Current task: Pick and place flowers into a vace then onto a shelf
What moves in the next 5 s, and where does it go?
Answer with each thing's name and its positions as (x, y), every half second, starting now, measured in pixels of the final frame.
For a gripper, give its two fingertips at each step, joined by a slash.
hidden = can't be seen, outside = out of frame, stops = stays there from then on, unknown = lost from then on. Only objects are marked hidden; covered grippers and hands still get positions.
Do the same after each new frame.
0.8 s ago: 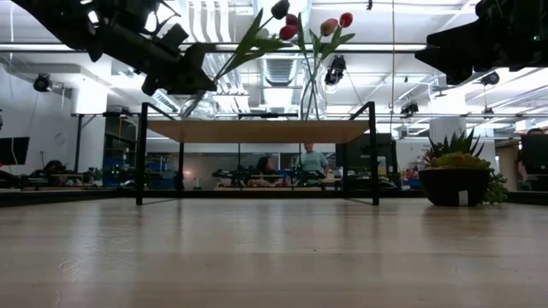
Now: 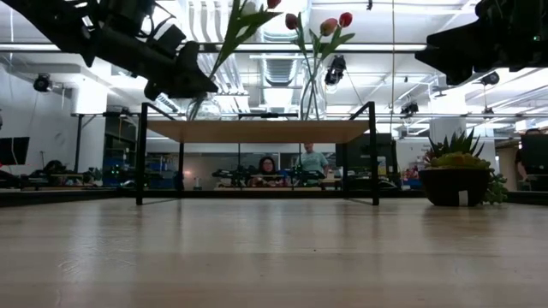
robot's left gripper: (205, 93)/(212, 89) (201, 88)/(213, 83) (185, 74)/(193, 65) (174, 69)/(170, 55) (146, 47)/(144, 45) (119, 40)/(119, 40) (119, 47)/(119, 47) (119, 47)/(119, 47) (123, 58)/(123, 58) (127, 73)/(127, 73) (129, 85)/(129, 85)
robot's right gripper: (426, 40)/(415, 54) (426, 42)/(415, 55) (426, 44)/(415, 57) (426, 44)/(415, 57) (426, 44)/(415, 58) (434, 45)/(421, 62) (431, 62)/(424, 72) (426, 78)/(426, 78) stops

